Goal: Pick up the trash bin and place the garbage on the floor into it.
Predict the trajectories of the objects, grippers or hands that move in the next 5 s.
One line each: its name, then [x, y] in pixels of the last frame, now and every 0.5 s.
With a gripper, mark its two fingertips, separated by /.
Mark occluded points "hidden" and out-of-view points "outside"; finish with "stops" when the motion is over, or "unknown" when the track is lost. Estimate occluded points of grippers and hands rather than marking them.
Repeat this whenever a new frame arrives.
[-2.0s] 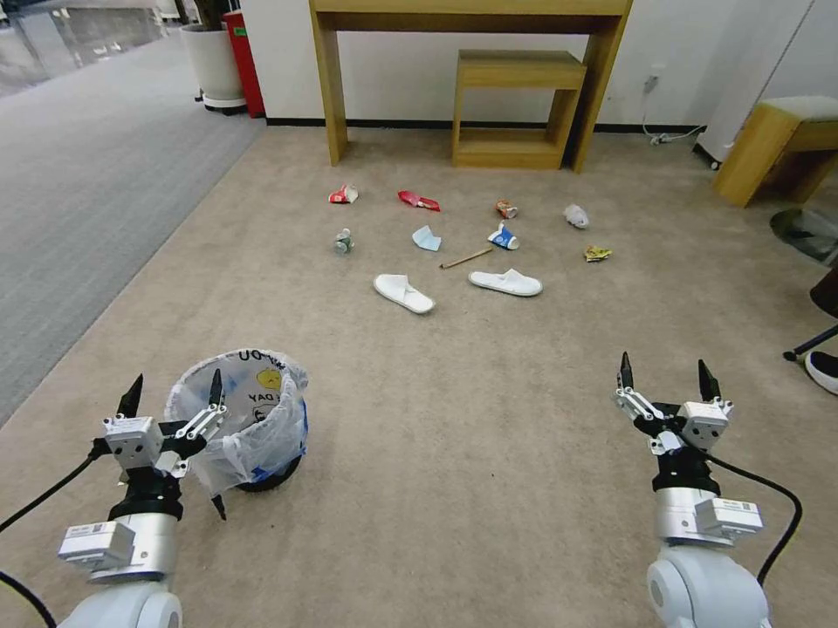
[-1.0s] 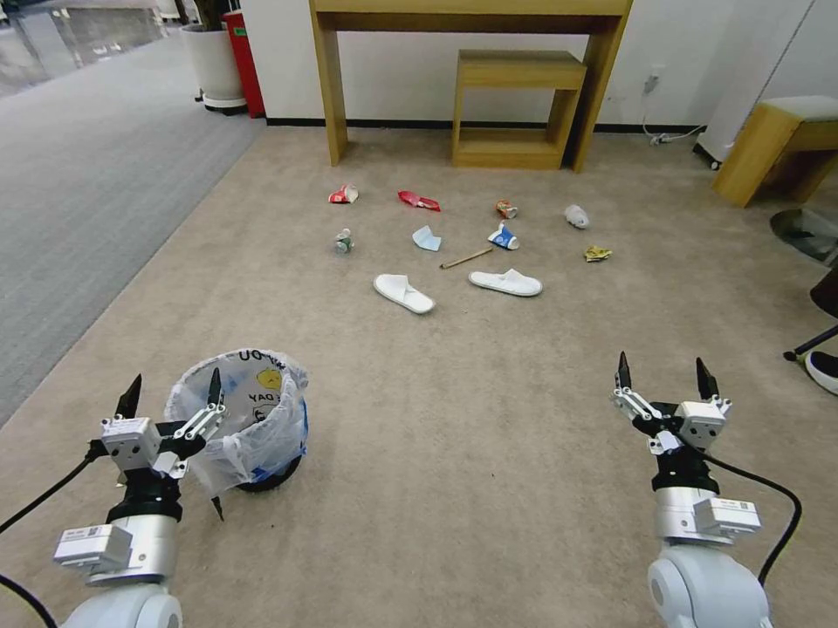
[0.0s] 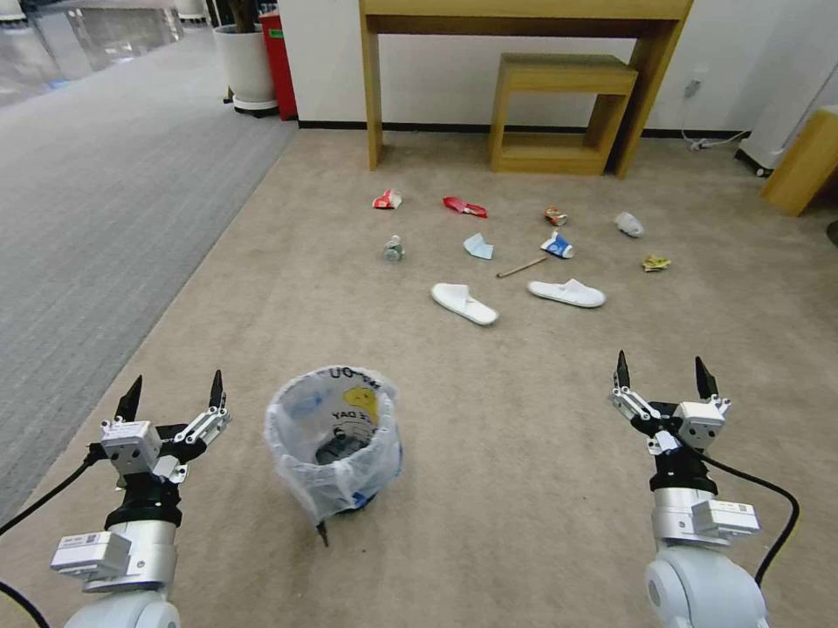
robot's left gripper: [145, 384]/[224, 377] [151, 386]/[229, 379] [154, 385]/[232, 380] [155, 385]/[233, 380] [185, 369]/[257, 366] [218, 390]/[282, 396] [231, 398]/[291, 401] [264, 395]/[317, 400] [251, 415]/[302, 419] [262, 432]/[288, 434] [267, 437]/[272, 438]
robot's right gripper: [698, 362]/[622, 355] [699, 358]/[622, 352] [693, 359]/[618, 354] [696, 357]/[621, 351] [692, 349]/[618, 345] [664, 355]/[595, 355] [649, 364]/[583, 365] [641, 368]/[578, 368] stops

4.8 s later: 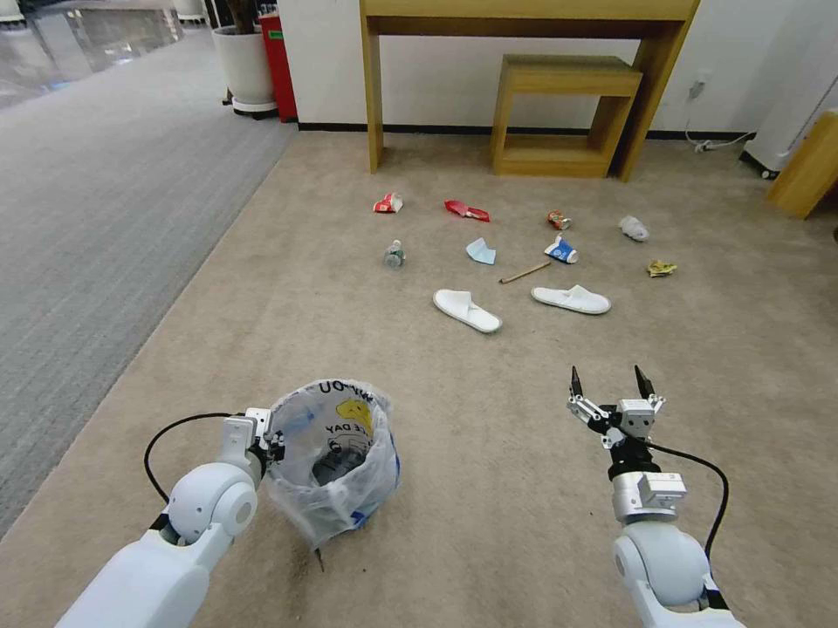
trash bin with white plastic liner: [330, 457] [310, 439] [289, 430] [272, 435] stops
white slipper: [467, 310] [467, 310] [467, 310] [467, 310] [473, 320] [486, 344] [500, 369] [510, 392] [514, 413] [519, 434] [522, 448]
clear plastic bottle with green label: [395, 254] [395, 254] [395, 254] [395, 254] [398, 261] [405, 278] [412, 296] [416, 312] [416, 326] [416, 340] [416, 349]
robot's left gripper: [270, 436]/[278, 437] [254, 426]/[255, 426] [222, 404]/[222, 404] [209, 431]/[210, 431] [206, 437]/[206, 437] [208, 437]/[208, 436] [212, 437]/[212, 437] [208, 430]/[208, 430] stops
robot's right gripper: [637, 370]/[574, 370] [631, 368]/[569, 369] [634, 367]/[571, 367] [646, 363]/[581, 362] [647, 366]/[580, 366] [646, 364]/[580, 364] [645, 364]/[579, 363] [641, 362]/[577, 362] [644, 361]/[578, 362] [646, 359]/[580, 360] [651, 361]/[585, 360]

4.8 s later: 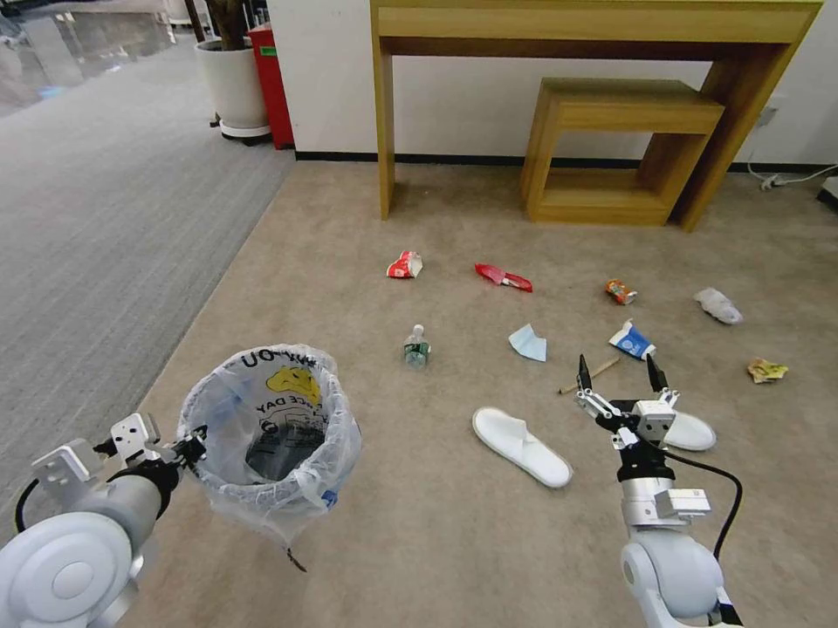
trash bin with white plastic liner: [270, 437] [270, 437] [268, 434] [265, 430] [270, 433] [271, 436] [271, 437] [284, 442] [288, 447] [291, 449] [292, 454]
white slipper: [521, 446] [523, 450] [524, 453] [524, 453] [525, 464] [529, 487] [532, 498] stops
clear plastic bottle with green label: [416, 348] [416, 350] [416, 352] [416, 352] [416, 359] [415, 374] [415, 381] stops
robot's left gripper: [206, 431]/[206, 430] [207, 431]/[207, 430] [204, 432]/[204, 431] [198, 428]/[199, 427] [208, 432]/[208, 432] [206, 432]/[207, 432] [204, 433]/[205, 433] [224, 436]/[225, 436] [216, 443]/[217, 443] [228, 447]/[228, 446] [226, 449]/[226, 449]
robot's right gripper: [650, 358]/[583, 359] [648, 361]/[581, 361] [653, 351]/[587, 350] [635, 353]/[571, 356] [634, 357]/[571, 362] [618, 365]/[558, 370] [607, 374]/[549, 386] [600, 387]/[555, 410] [567, 420]/[534, 444] [525, 448]/[499, 474] [522, 467]/[502, 489]

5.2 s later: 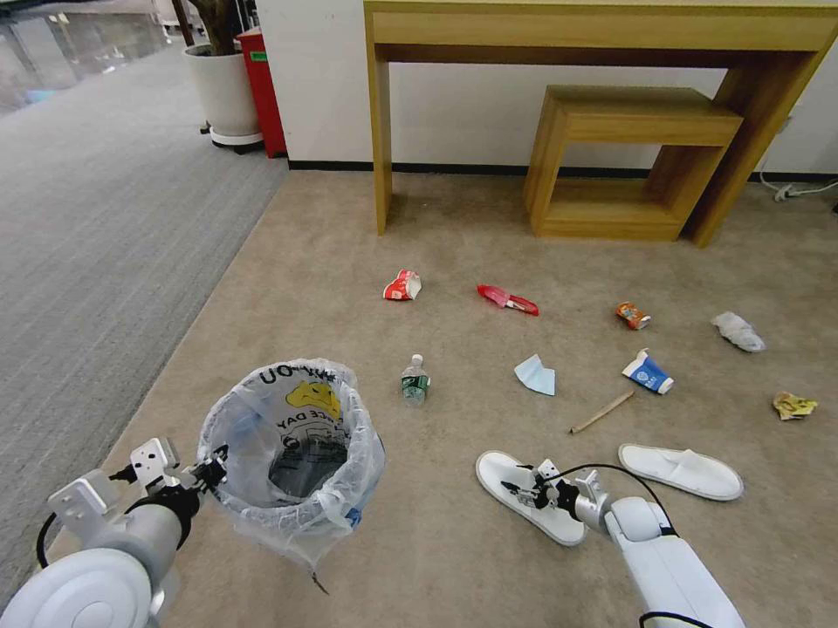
trash bin with white plastic liner: [292, 457] [295, 459] [318, 465] [341, 466] [347, 468] [343, 468] [340, 464] [301, 449] [249, 442] [244, 448] [244, 452]
white slipper: [530, 498] [534, 497] [527, 421] [434, 357] [317, 355] [284, 362] [342, 455] [300, 445] [247, 440] [243, 444] [242, 448]
robot's left gripper: [226, 450]/[227, 450] [229, 453]/[230, 453] [248, 455]/[248, 455] [282, 457]/[283, 457] [288, 453]/[288, 453] [284, 447]/[284, 447] [279, 446]/[280, 446] [245, 440]/[245, 439] [186, 441]/[187, 440] [171, 448]/[171, 448] [180, 452]/[181, 451]
robot's right gripper: [521, 469]/[505, 486] [522, 472]/[518, 476] [523, 409]/[522, 409] [443, 322]/[443, 322] [303, 326]/[303, 326] [285, 338]/[283, 343] [301, 327]/[287, 362] [443, 249]/[403, 276] [622, 306]/[563, 318] [648, 310]/[586, 318] [642, 308]/[580, 316]

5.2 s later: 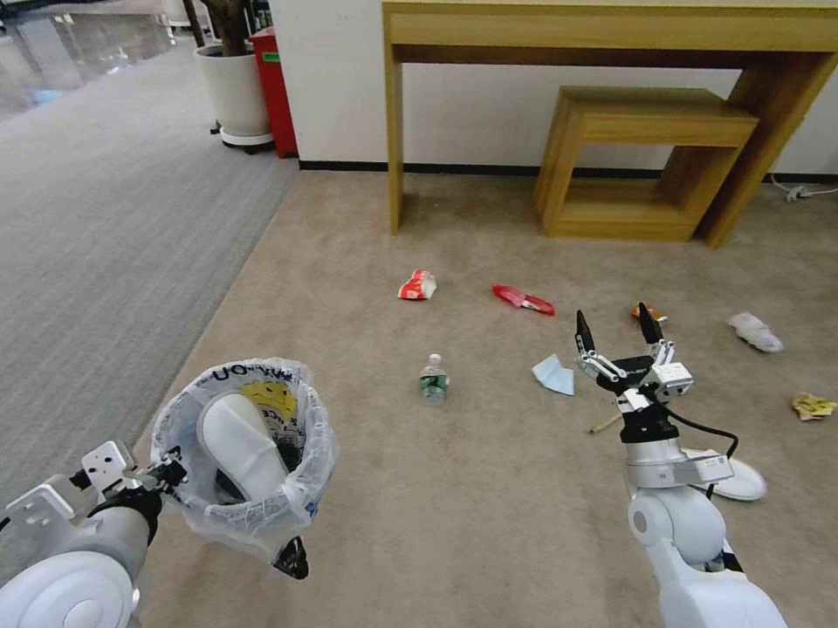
trash bin with white plastic liner: [245, 454] [246, 454] [245, 455] [249, 454] [249, 453] [250, 455] [251, 457] [252, 459] [254, 461] [257, 463] [261, 464]
white slipper: [244, 449] [244, 450] [244, 451] [247, 450] [246, 447] [247, 449] [248, 452] [250, 454] [251, 455] [254, 458] [258, 459]
clear plastic bottle with green label: [435, 379] [445, 381] [446, 385] [449, 421] [458, 493] [457, 490] [457, 488] [457, 488] [457, 488] [465, 479] [467, 463]
robot's left gripper: [179, 452]/[179, 451] [179, 452]/[180, 451] [178, 452]/[179, 452] [183, 452]/[183, 451] [182, 450]/[183, 450] [181, 451]/[182, 451] [186, 453]/[187, 453] [184, 454]/[185, 453] [188, 455]/[189, 455] [191, 458]/[191, 458] [197, 458]/[198, 458]
robot's right gripper: [641, 308]/[580, 316] [640, 308]/[579, 315] [641, 305]/[581, 313] [647, 303]/[586, 311] [643, 305]/[583, 311] [587, 335]/[534, 341] [525, 411]/[483, 413] [487, 467]/[446, 467] [481, 485]/[440, 484] [476, 487]/[455, 485] [469, 464]/[462, 464]

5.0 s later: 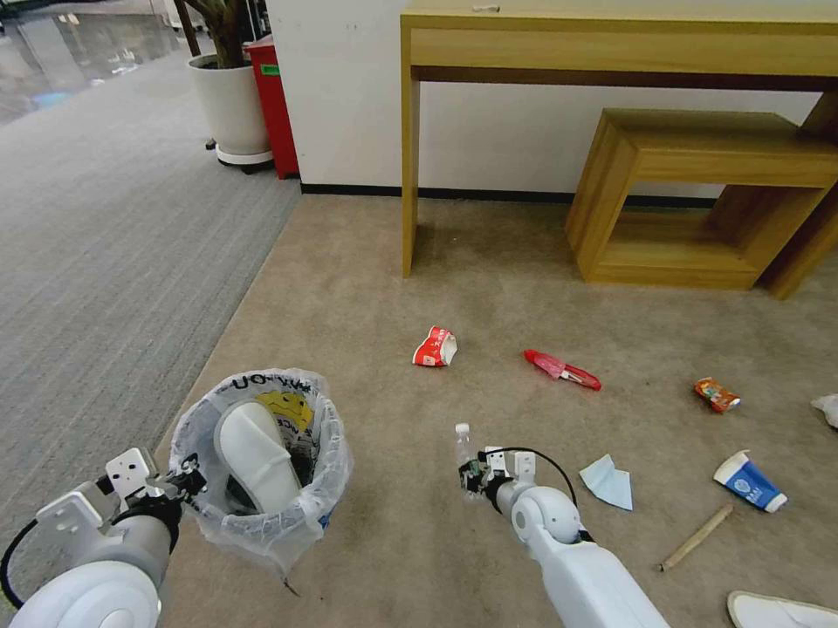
trash bin with white plastic liner: [261, 464] [295, 471] [318, 472] [326, 472] [328, 472] [330, 472] [327, 472] [308, 470] [278, 457] stops
white slipper: [258, 459] [293, 466] [315, 467] [324, 468] [325, 468] [328, 468] [323, 468] [297, 466] [270, 454] stops
clear plastic bottle with green label: [467, 463] [415, 367] [355, 405] [339, 411] [347, 410] [353, 412] [359, 444] [338, 484] [310, 471] [309, 475] [312, 478]
robot's left gripper: [197, 458]/[198, 458] [235, 465]/[236, 465] [253, 464]/[254, 464] [263, 462]/[263, 462] [265, 462]/[265, 462] [268, 463]/[268, 463] [268, 462]/[268, 462] [246, 461]/[246, 460] [215, 451]/[216, 451] stops
robot's right gripper: [469, 464]/[462, 464] [405, 362]/[400, 368] [339, 414]/[336, 424] [330, 417]/[327, 426] [337, 417]/[334, 426] [346, 408]/[342, 419] [353, 396]/[338, 436] [453, 319]/[413, 352] [582, 307]/[529, 319] [615, 317]/[560, 329] [609, 317]/[555, 329]

